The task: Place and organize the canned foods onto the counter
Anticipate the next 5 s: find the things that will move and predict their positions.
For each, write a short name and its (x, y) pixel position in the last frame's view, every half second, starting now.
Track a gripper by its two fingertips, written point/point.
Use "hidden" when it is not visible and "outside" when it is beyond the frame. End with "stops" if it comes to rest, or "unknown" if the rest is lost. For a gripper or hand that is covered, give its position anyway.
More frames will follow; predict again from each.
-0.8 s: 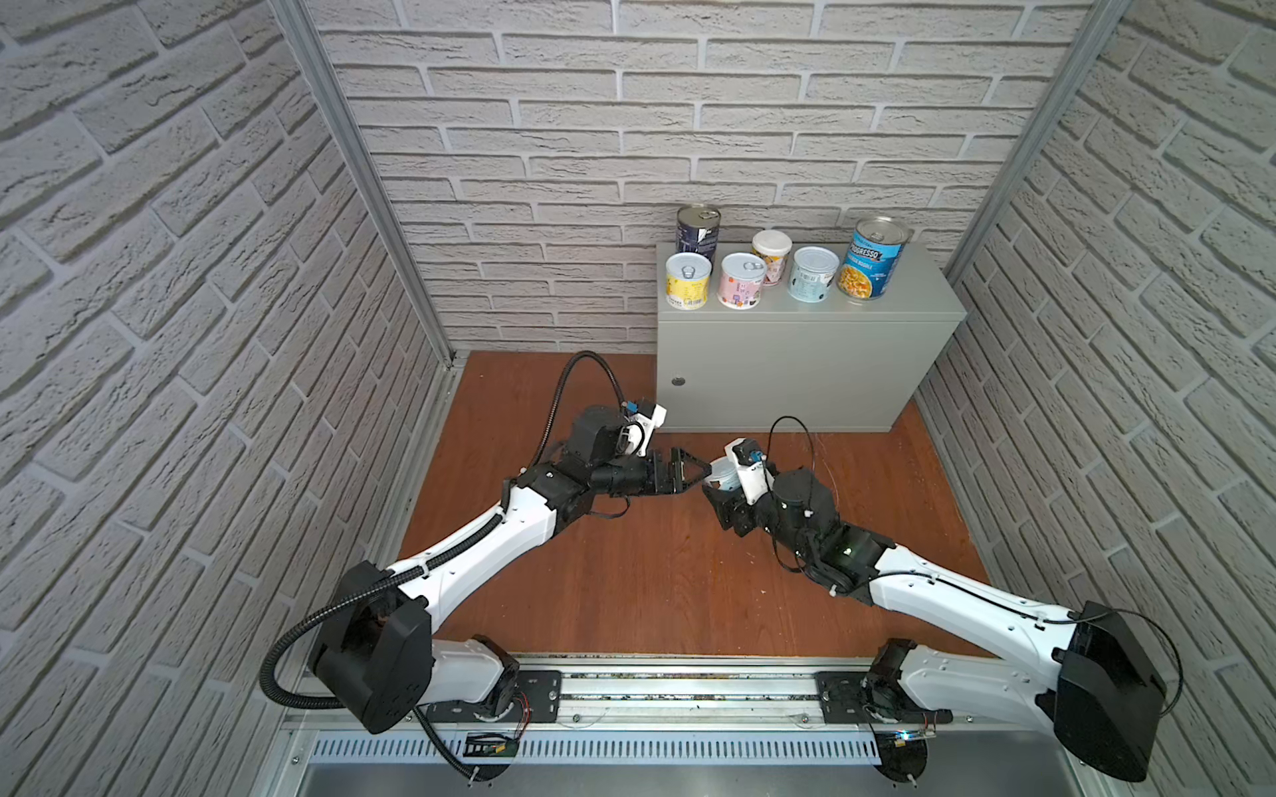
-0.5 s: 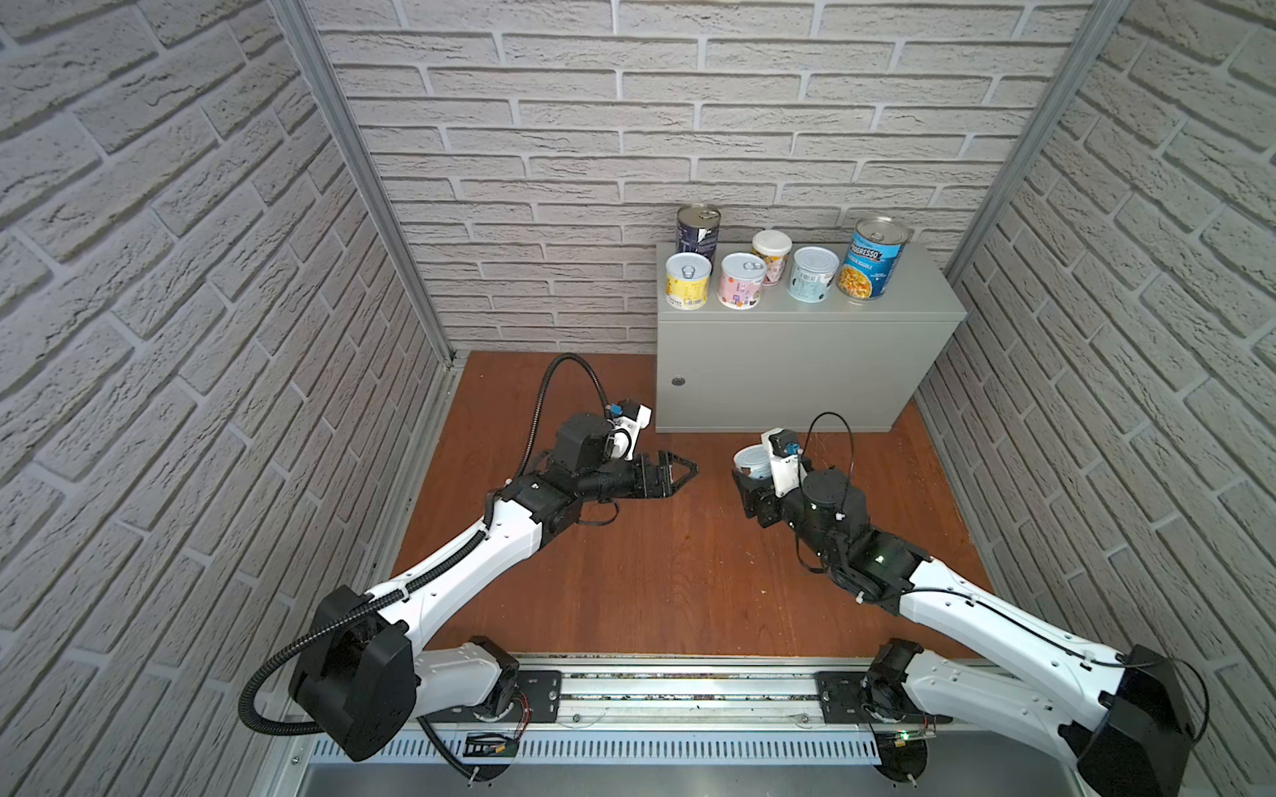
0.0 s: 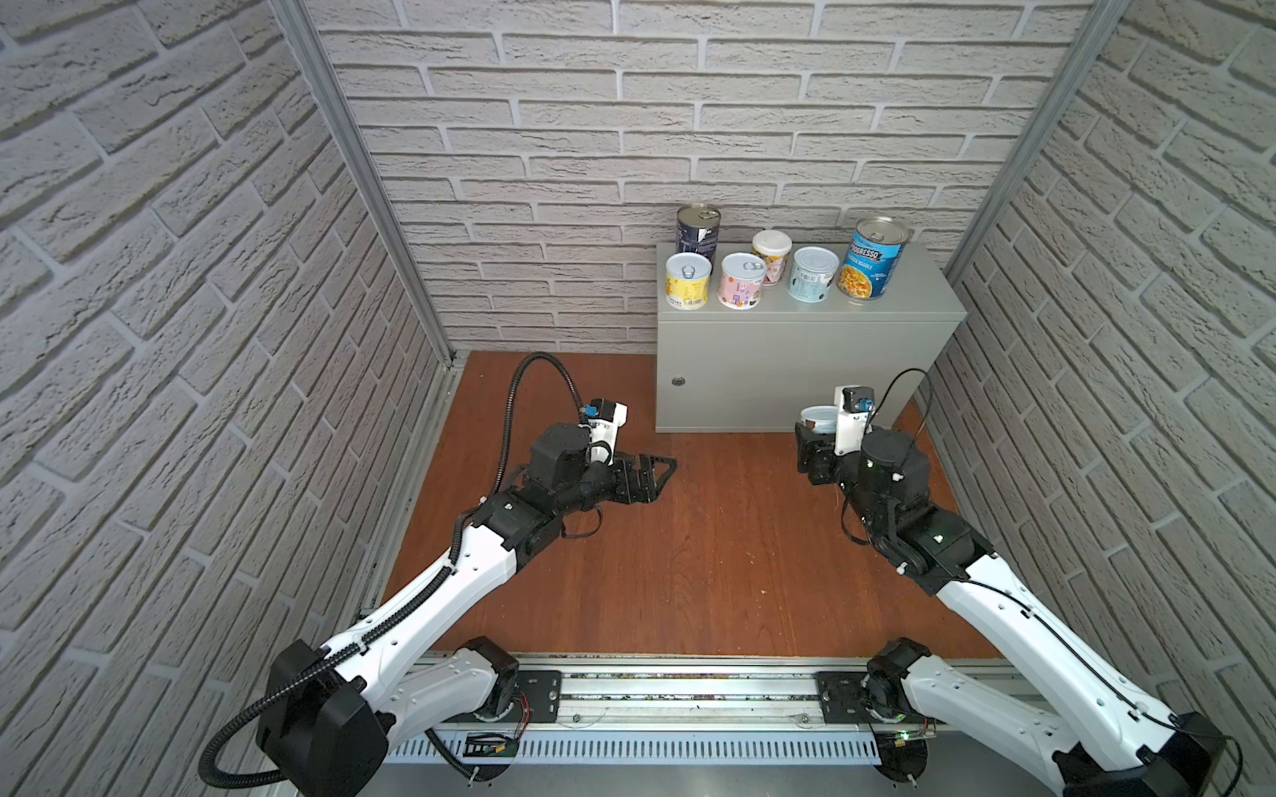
small pale blue can: (817, 432) (825, 377) (820, 325) (820, 300) (837, 290) stops
robot's left gripper: (635, 459)/(675, 464) (619, 472)/(661, 477) (606, 481)/(650, 486) (604, 486)/(648, 490) stops
robot's right gripper: (797, 425)/(841, 420) (804, 369)/(850, 364) (796, 307)/(840, 305) (799, 290)/(842, 291) (824, 277)/(869, 282) (819, 285)/(862, 290) (820, 273)/(862, 280) (818, 267)/(859, 274) (807, 279)/(861, 286) (808, 297)/(863, 302) (817, 331)/(873, 336)

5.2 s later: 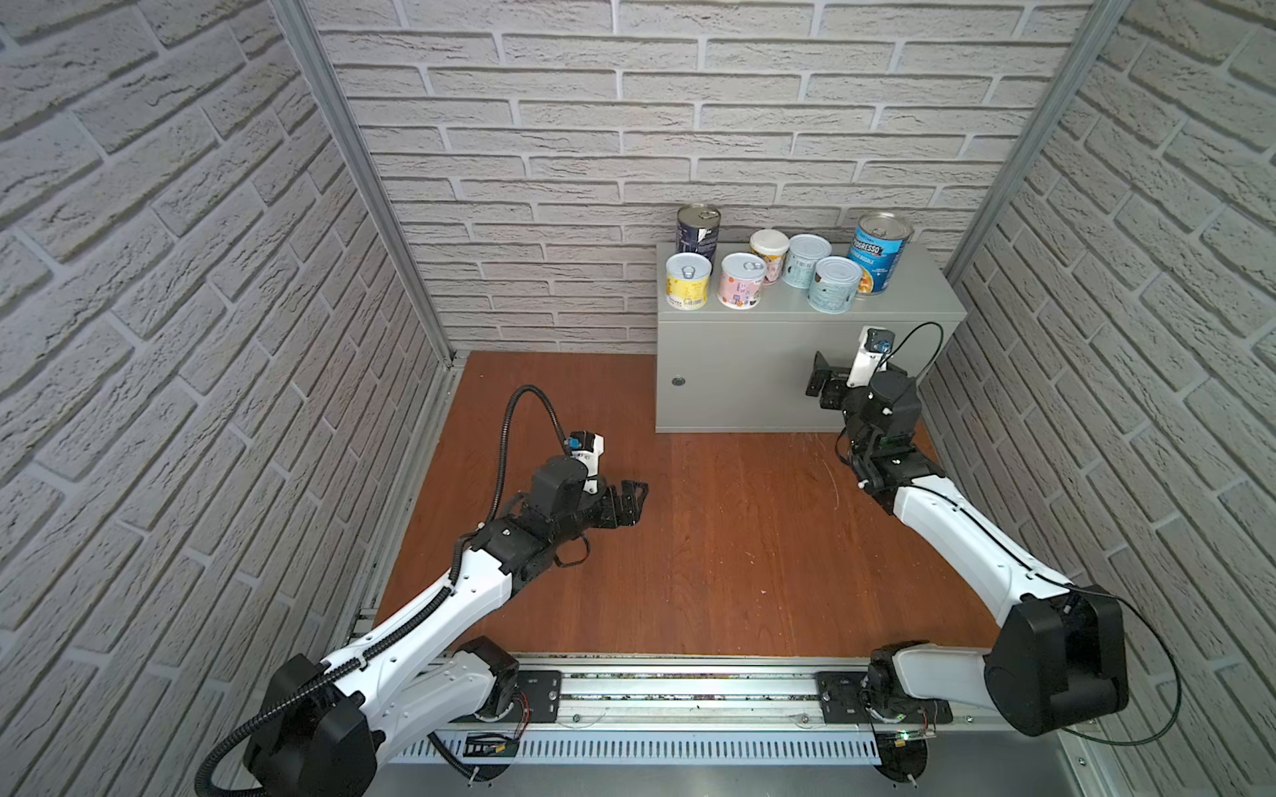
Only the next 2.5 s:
robot's left gripper: (600, 486)/(645, 487) (526, 450)/(574, 443) (469, 461)/(519, 449) (465, 480)/(514, 470) (473, 471)/(521, 464) (473, 471)/(521, 463)
robot's right gripper: (819, 355)/(875, 359) (833, 434)/(888, 441) (830, 446)/(882, 452) (812, 466)/(861, 468) (796, 474)/(842, 471) (795, 471)/(841, 468)

